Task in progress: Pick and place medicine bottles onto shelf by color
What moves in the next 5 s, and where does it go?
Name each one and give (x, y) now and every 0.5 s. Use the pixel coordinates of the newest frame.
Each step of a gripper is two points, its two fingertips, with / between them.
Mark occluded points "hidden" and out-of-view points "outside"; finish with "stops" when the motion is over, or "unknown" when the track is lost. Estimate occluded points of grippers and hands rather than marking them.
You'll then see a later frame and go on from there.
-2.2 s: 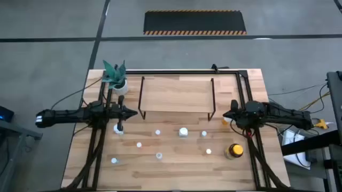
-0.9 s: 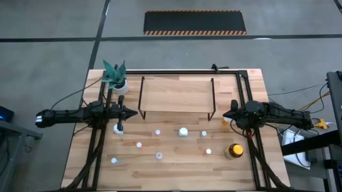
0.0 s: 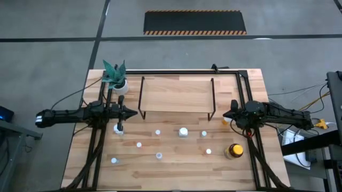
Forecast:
robot's left gripper: (138, 114)/(138, 114) (138, 114)/(138, 114) (138, 114)/(138, 114) (138, 112)/(138, 112) (124, 103)/(124, 103) (124, 102)/(124, 103) (123, 102)/(123, 102) (122, 102)/(122, 102) (121, 95)/(121, 95) (144, 94)/(144, 94) (167, 116)/(167, 116)
robot's right gripper: (223, 117)/(223, 117) (223, 117)/(223, 117) (223, 117)/(223, 117) (223, 114)/(223, 114) (223, 114)/(223, 114) (220, 103)/(220, 103) (221, 102)/(221, 102) (220, 104)/(220, 104) (221, 105)/(221, 105) (219, 107)/(219, 107) (221, 109)/(221, 109)

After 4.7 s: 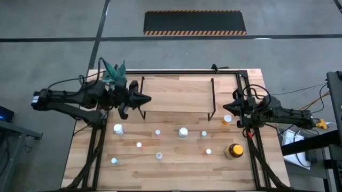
robot's left gripper: (153, 100)/(153, 100) (176, 131)/(176, 131) (189, 141)/(189, 141) (185, 130)/(187, 137) (183, 127)/(185, 136) (183, 128)/(185, 136) (183, 129)/(185, 135) (183, 130)/(184, 135) (183, 131)/(184, 137) (176, 135)/(179, 140) (181, 136)/(184, 139)

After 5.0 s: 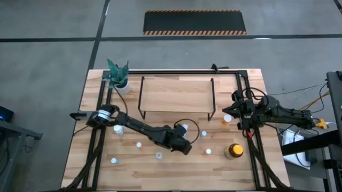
white bottle with blue label: (183, 131) (183, 131) (183, 130) (183, 130) (186, 133) (185, 128) (178, 112) (173, 105) (168, 98) (165, 93) (166, 93)
robot's left gripper: (181, 136)/(184, 139) (177, 129)/(185, 136) (178, 130)/(186, 136) (176, 131)/(184, 137) (178, 133)/(183, 138) (180, 123)/(181, 130) (166, 102)/(170, 108) (162, 97)/(168, 104) (162, 93)/(168, 100) (160, 90)/(166, 96) (160, 89)/(166, 96)
robot's right gripper: (219, 111)/(219, 111) (219, 111)/(219, 111) (219, 111)/(219, 111) (219, 112)/(219, 112) (219, 112)/(219, 112) (221, 110)/(221, 110) (215, 100)/(215, 97) (200, 93)/(200, 89) (179, 102)/(178, 91) (168, 96)/(170, 86) (166, 94)/(168, 87)

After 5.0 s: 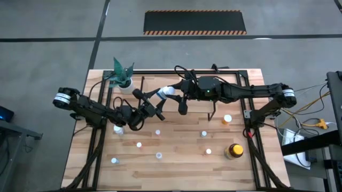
white bottle with blue label: (166, 93) (168, 89) (170, 85) (172, 82) stops
robot's left gripper: (160, 89)/(166, 96) (160, 90)/(168, 102) (157, 99)/(157, 114) (149, 97)/(149, 113) (149, 97)/(149, 113) (149, 97)/(149, 113) (149, 97)/(150, 112) (162, 102)/(163, 115) (171, 96)/(171, 97) (171, 87)/(171, 87) (172, 86)/(172, 86)
robot's right gripper: (166, 94)/(168, 87) (174, 87)/(175, 81) (179, 81)/(178, 76) (172, 82)/(170, 77) (171, 85)/(170, 80) (172, 85)/(170, 78) (173, 82)/(172, 76) (186, 111)/(186, 110) (195, 121)/(195, 121) stops

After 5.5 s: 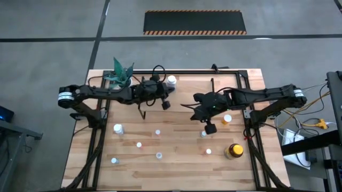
robot's left gripper: (174, 89)/(174, 89) (165, 97)/(165, 97) (162, 96)/(162, 96) (162, 96)/(162, 96) (162, 96)/(162, 96) (162, 96)/(162, 96) (164, 125)/(164, 125) (137, 150)/(137, 150) (137, 143)/(140, 146) stops
robot's right gripper: (190, 119)/(190, 119) (178, 100)/(178, 100) (170, 88)/(170, 88) (173, 85)/(173, 85) (174, 84)/(174, 84) (174, 85)/(174, 85) (184, 110)/(184, 110) (191, 120)/(191, 120) stops

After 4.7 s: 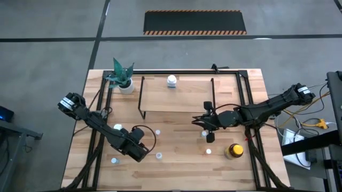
small red bottle with white cap: hidden hidden hidden (159, 105) hidden hidden hidden hidden hidden hidden (151, 93)
robot's left gripper: (136, 142)/(141, 146) (138, 143)/(140, 145) (143, 147)/(145, 150) (158, 125)/(158, 129) (152, 85)/(153, 88) (151, 87)/(152, 90) (151, 88)/(152, 91) (151, 88)/(153, 92) (151, 86)/(153, 90) (152, 92)/(154, 96) (138, 120)/(141, 124)

